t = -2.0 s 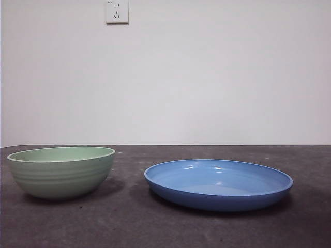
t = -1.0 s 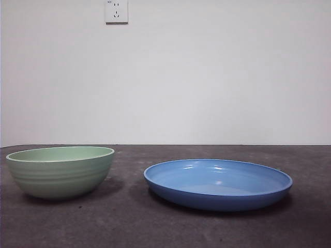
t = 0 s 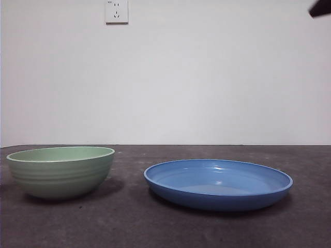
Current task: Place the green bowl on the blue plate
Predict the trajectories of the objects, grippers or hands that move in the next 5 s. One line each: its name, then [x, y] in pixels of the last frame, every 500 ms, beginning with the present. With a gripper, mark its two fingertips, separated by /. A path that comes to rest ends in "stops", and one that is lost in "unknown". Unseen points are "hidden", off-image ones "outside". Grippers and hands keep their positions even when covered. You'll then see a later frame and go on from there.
green bowl: [61, 172] [61, 172] [61, 172] [61, 172] [61, 172] [61, 172] [71, 160] [93, 134] [131, 129] [186, 148] [215, 156]
left gripper: outside [29, 7]/[35, 1] [28, 28]/[43, 6] [7, 56]/[53, 2] [0, 98]/[48, 71] [0, 156]/[48, 141] [15, 170]/[56, 162] [48, 134]/[66, 130] [91, 126]/[98, 124] [144, 146]/[151, 144] [172, 156]/[179, 153]
right gripper: [309, 11]/[312, 16] outside [287, 2]/[310, 35] [280, 0]/[320, 49] stops

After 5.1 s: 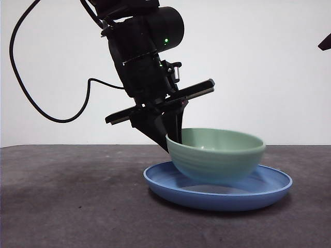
green bowl: [216, 156] [208, 167] [208, 167] [208, 167] [208, 167] [208, 167] [208, 167] [208, 167] [202, 160] [142, 138] [133, 168]
blue plate: [218, 185] [218, 185] [218, 185] [218, 185] [218, 185] [218, 185] [218, 185] [218, 185] [212, 179] [148, 157] [141, 185]
left gripper: [173, 156]/[180, 152] [152, 159]/[208, 147] [111, 64]/[165, 40] outside outside outside outside outside outside outside outside
right gripper: [280, 0]/[319, 48] [280, 0]/[320, 49] [280, 0]/[320, 49] [281, 0]/[323, 55] [273, 32]/[325, 86] [264, 123]/[307, 152] [261, 161]/[292, 181] [265, 172]/[286, 179] [267, 176]/[276, 177] [211, 154]/[219, 153] [203, 180]/[211, 179]

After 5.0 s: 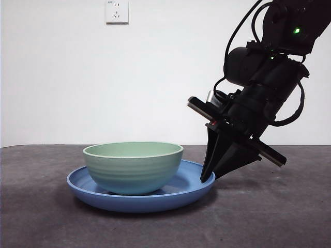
right gripper: [203, 181]/[210, 180] [211, 139]/[239, 154] [282, 0]/[314, 16] outside outside outside outside outside outside outside outside

